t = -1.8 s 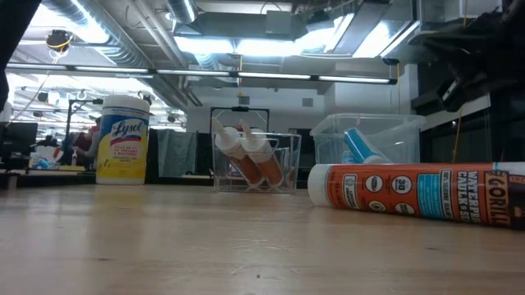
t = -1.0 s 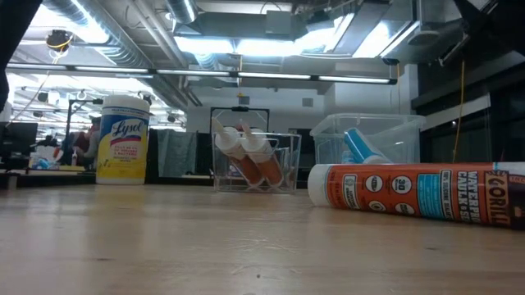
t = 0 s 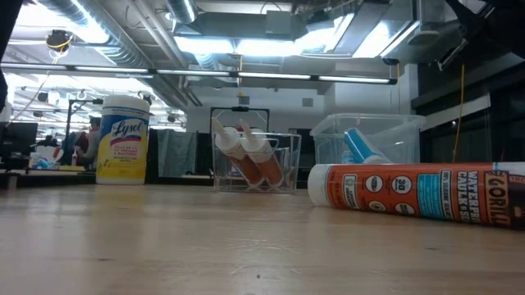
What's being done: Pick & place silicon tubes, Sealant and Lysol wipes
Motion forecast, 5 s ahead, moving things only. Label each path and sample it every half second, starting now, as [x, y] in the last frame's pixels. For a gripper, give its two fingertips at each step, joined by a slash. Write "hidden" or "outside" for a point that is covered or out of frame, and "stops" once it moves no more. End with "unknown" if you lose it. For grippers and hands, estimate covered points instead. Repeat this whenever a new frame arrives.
robot's right gripper: outside outside outside outside/[429, 4] [426, 8]/[424, 13] [422, 15]/[420, 19] [422, 16]/[420, 20] [422, 16]/[420, 21] [423, 14]/[421, 18] outside outside

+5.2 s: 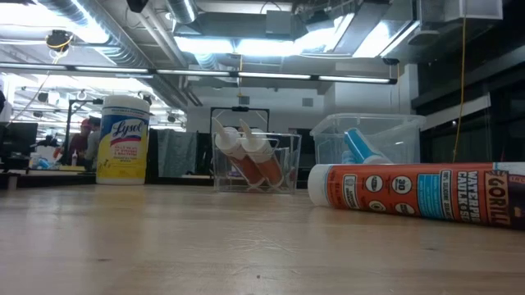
robot's left gripper: outside outside [194, 18]/outside [202, 40]/[195, 23] [201, 38]/[194, 21] [200, 40]/[193, 23] stops
robot's right gripper: outside outside outside outside outside/[368, 2] [374, 11]/[372, 57] [390, 96]/[401, 120] [417, 117]/[428, 132] [421, 112]/[431, 132] [397, 123]/[412, 139] [419, 183]/[429, 185]

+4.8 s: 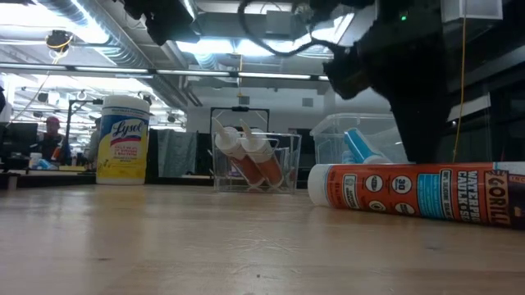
orange Gorilla sealant tube: [430, 192] [430, 191] [427, 189] [424, 74] hidden hidden hidden hidden hidden hidden hidden
robot's left gripper: [198, 42]/[192, 24] [198, 42]/[192, 24] [198, 42]/[192, 24] [197, 43]/[191, 26] [198, 71]/[189, 60] [209, 104]/[196, 103] [215, 129]/[199, 133] [216, 141]/[203, 145] [222, 139]/[213, 141] [220, 134]/[211, 135] [248, 108]/[241, 106]
robot's right gripper: [409, 159]/[421, 167] [430, 212]/[436, 206] [427, 216]/[433, 212] [439, 108]/[435, 122] outside outside outside outside outside outside outside

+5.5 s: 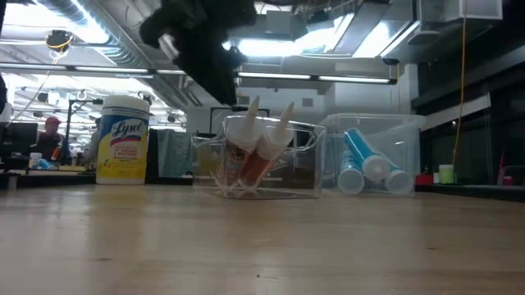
narrow clear plastic bin: [258, 160] [258, 160] [258, 160] [258, 160] [253, 160] [248, 157] [235, 149] [229, 161] stops
orange Gorilla sealant tube: [240, 148] [240, 148] [240, 148] [239, 148] [235, 146] [236, 144] [237, 137] [238, 145] stops
orange Gorilla sealant tube: [266, 152] [266, 152] [266, 152] [265, 152] [262, 151] [259, 150] [251, 144] [247, 150] stops
robot's left gripper: [234, 106]/[227, 104] [208, 105]/[199, 104] [213, 119]/[197, 118] [208, 154]/[191, 155] [200, 155]/[193, 155] [234, 142]/[231, 141] [265, 123]/[265, 122] [276, 120]/[275, 119] [280, 90]/[280, 88] outside outside

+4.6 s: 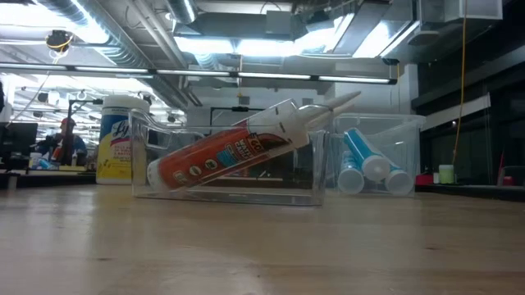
orange Gorilla sealant tube: hidden hidden [361, 4] [322, 7] [316, 4] [315, 5] [313, 6] [312, 4] hidden hidden [384, 2]
robot's right gripper: outside outside outside/[309, 5] outside outside outside outside outside outside outside outside

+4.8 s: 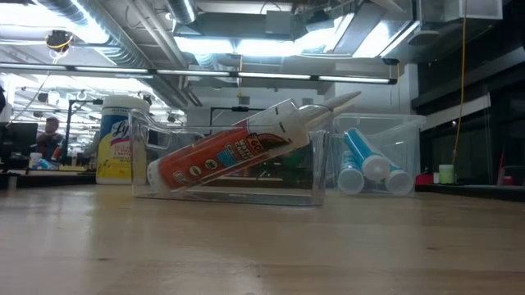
orange Gorilla sealant tube: [384, 2] hidden hidden [357, 3] [359, 3] hidden hidden hidden hidden hidden hidden

